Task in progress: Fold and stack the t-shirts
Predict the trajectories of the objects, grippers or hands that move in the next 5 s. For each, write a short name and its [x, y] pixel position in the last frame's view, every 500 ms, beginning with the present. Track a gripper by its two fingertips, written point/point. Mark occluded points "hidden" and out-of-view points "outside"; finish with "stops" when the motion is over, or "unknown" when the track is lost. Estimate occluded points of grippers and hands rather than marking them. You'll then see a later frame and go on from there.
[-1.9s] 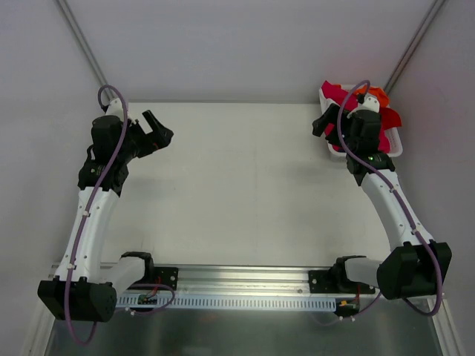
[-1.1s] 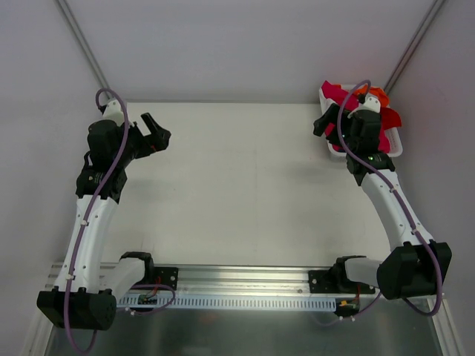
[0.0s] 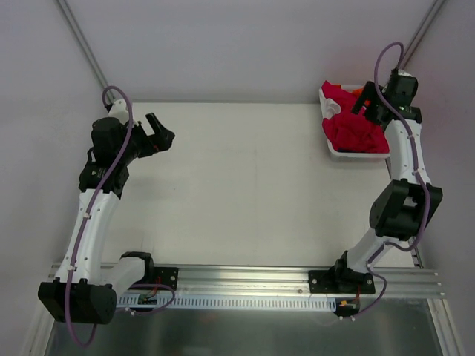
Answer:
crimson t-shirt: [355, 125] [355, 125] [355, 125] [355, 125] [355, 125] [355, 125] [355, 125] [355, 124] [357, 122] [369, 105] [383, 82]
robot's left gripper: [148, 139]/[173, 133] [146, 142]/[171, 136] [148, 144]/[173, 138] [148, 146]/[173, 140] [149, 147]/[174, 141] [146, 149]/[171, 143] [147, 150]/[172, 144] [147, 150]/[172, 143] [147, 150]/[172, 143] [148, 150]/[173, 144] [150, 146]/[175, 141]
robot's right gripper: [356, 110]/[380, 120] [355, 112]/[379, 118] [350, 108]/[374, 116] [357, 107]/[381, 116] [347, 118]/[369, 126] [348, 119]/[367, 125] [355, 125]/[357, 125] [359, 121]/[359, 121] [371, 106]/[371, 106] [400, 53]/[400, 53] [420, 24]/[420, 24]

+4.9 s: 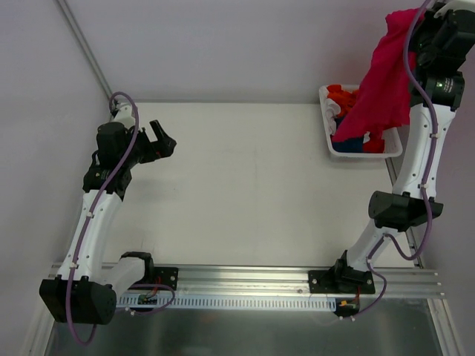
crimson t-shirt: [384, 81] [382, 86] [373, 89] [303, 83] [224, 151] [223, 185] [225, 202] stops
robot's left gripper: [149, 146]/[174, 141] [149, 146]/[174, 141] [149, 146]/[174, 142] [144, 149]/[169, 142] [129, 153]/[156, 144] [146, 165]/[170, 157] [160, 184]/[179, 170] [158, 215]/[176, 197] [157, 224]/[173, 205] [161, 225]/[173, 211] [167, 218]/[167, 218]
robot's right gripper: [421, 24]/[421, 24] [409, 26]/[409, 26] [390, 31]/[391, 31] [284, 36]/[284, 36] [249, 99]/[249, 99] [238, 174]/[250, 168] [243, 130]/[265, 121] [207, 180]/[228, 167] [211, 208]/[228, 193] [207, 216]/[222, 201] [216, 204]/[216, 204]

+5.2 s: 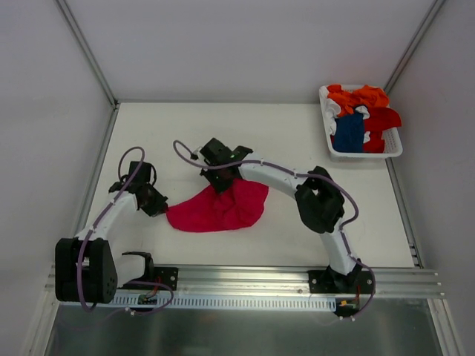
crimson t-shirt: [225, 200] [217, 146] [231, 151] [249, 147] [238, 188] [226, 167] [221, 108] [226, 167] [216, 201] stops
robot's left gripper: [165, 210]/[166, 209] [137, 148]/[137, 147] [152, 156]/[152, 156] [176, 154]/[176, 153] [167, 203]/[168, 202] [140, 164]/[140, 163] [120, 66]/[121, 66] [150, 176]/[151, 176] [130, 149]/[158, 142] [137, 174]/[159, 159] [135, 190]/[154, 174]
robot's right gripper: [219, 191]/[219, 191] [279, 91]/[279, 91] [285, 137]/[285, 137] [282, 57]/[282, 57] [202, 147]/[202, 147] [232, 97]/[232, 97] [313, 47]/[313, 47] [288, 199]/[288, 199] [283, 167]/[303, 166] [268, 172]/[286, 173] [266, 181]/[281, 180]

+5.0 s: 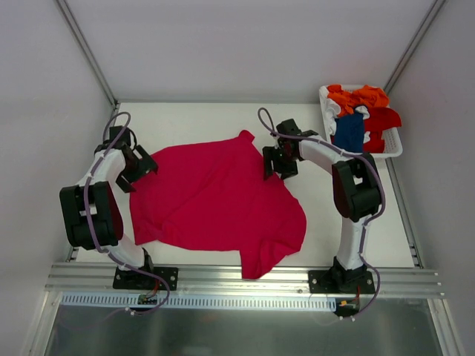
crimson t-shirt: [216, 201] [218, 197] [225, 187] [225, 187] [225, 187] [225, 187] [225, 186] [236, 174] stops
robot's left gripper: [135, 189]/[154, 174] [154, 184]/[155, 183] [160, 181]/[160, 180] [167, 172]/[176, 169] [165, 173]/[176, 169] [164, 173]/[175, 169] [160, 173]/[175, 168] [160, 173]/[175, 169] [160, 172]/[176, 167] [159, 169]/[176, 164] [160, 167]/[177, 163]
robot's right gripper: [266, 179]/[281, 178] [277, 165]/[277, 165] [267, 195]/[290, 191] [284, 125]/[305, 131] [268, 136]/[282, 140] [274, 148]/[285, 151] [279, 148]/[279, 148] [285, 93]/[285, 93] [262, 111]/[262, 111] [257, 131]/[277, 127] [269, 128]/[285, 133]

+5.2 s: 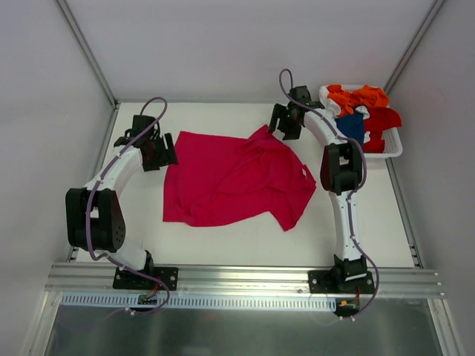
crimson t-shirt: [236, 177] [236, 177] [236, 177] [236, 176] [237, 175] [237, 176] [237, 174] [237, 170] [234, 153] [232, 136] [229, 119]
robot's left gripper: [160, 167]/[177, 163] [157, 167]/[175, 162] [154, 167]/[172, 162] [160, 137]/[177, 130] [168, 135]/[183, 126] [178, 136]/[189, 130] [184, 133]/[186, 132] [181, 127]/[182, 127] [147, 69]/[148, 69] [107, 61]/[108, 60] [108, 69]/[109, 68]
robot's right gripper: [268, 133]/[284, 139] [267, 129]/[278, 134] [267, 132]/[268, 132] [268, 128]/[268, 128] [268, 123]/[268, 123] [270, 126]/[270, 126] [271, 126]/[271, 126] [277, 118]/[277, 118] [319, 58]/[319, 58] [363, 31]/[363, 31] [351, 39]/[351, 39]

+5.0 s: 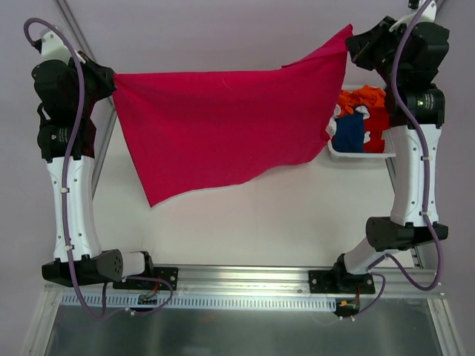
crimson t-shirt: [229, 119] [245, 136] [260, 160] [232, 219] [230, 204] [228, 191] [226, 178] [224, 173] [224, 181] stops
robot's left gripper: [108, 69]/[109, 68] [92, 59]/[93, 59] [35, 92]/[36, 92] [125, 130]/[126, 130] [150, 144]/[150, 144] [147, 109]/[148, 109] [148, 109]/[149, 109] [137, 122]/[138, 122] [138, 134]/[139, 134] [138, 145]/[144, 146] [123, 128]/[145, 123]
robot's right gripper: [351, 39]/[351, 39] [382, 27]/[382, 27] [458, 89]/[458, 89] [327, 125]/[327, 125] [292, 123]/[292, 123] [286, 92]/[286, 92] [285, 100]/[285, 100] [293, 109]/[293, 109] [292, 151]/[292, 151] [288, 154]/[295, 156] [280, 128]/[300, 132]

